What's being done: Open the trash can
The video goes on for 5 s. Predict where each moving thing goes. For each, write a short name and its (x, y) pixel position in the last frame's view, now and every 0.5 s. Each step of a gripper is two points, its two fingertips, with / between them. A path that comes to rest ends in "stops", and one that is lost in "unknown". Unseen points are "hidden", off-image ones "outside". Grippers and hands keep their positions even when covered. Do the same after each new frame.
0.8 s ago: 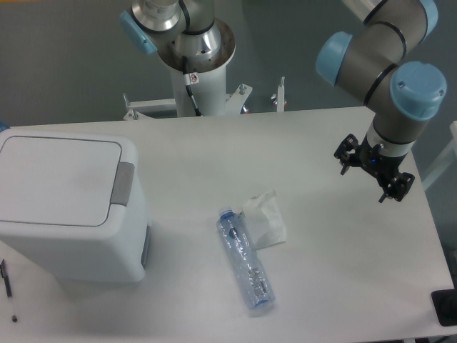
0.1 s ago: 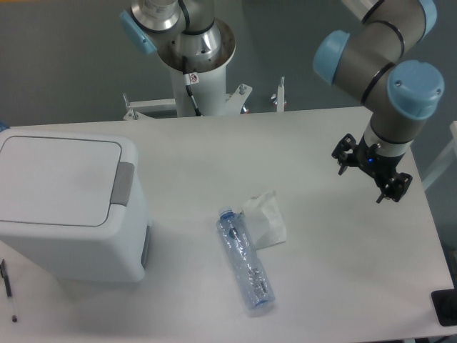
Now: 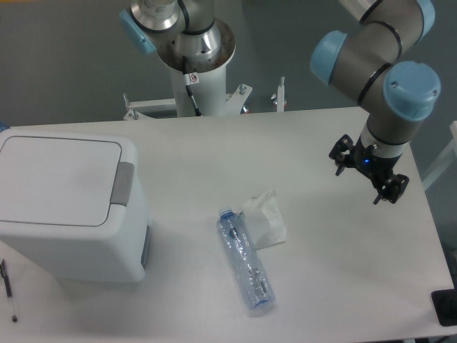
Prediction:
white trash can lid: (59, 181) (59, 181) (59, 181) (59, 181) (59, 181) (59, 181) (59, 181) (59, 181) (59, 181) (48, 171) (35, 157)
gripper: (378, 201)/(341, 175) (348, 208)/(311, 184) (313, 220)/(271, 204) (282, 229)/(240, 213) (249, 226)/(206, 209) (214, 218)/(167, 201) (178, 211)/(128, 192) (173, 209)/(124, 190) stops

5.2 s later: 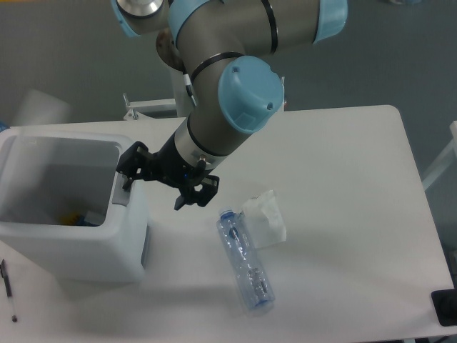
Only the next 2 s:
white trash can lid: (29, 152) (7, 160) stops
gripper: (172, 210)/(123, 191) (172, 209)/(124, 189) (215, 208)/(165, 191) (306, 207)/(261, 190) (371, 209)/(328, 189)

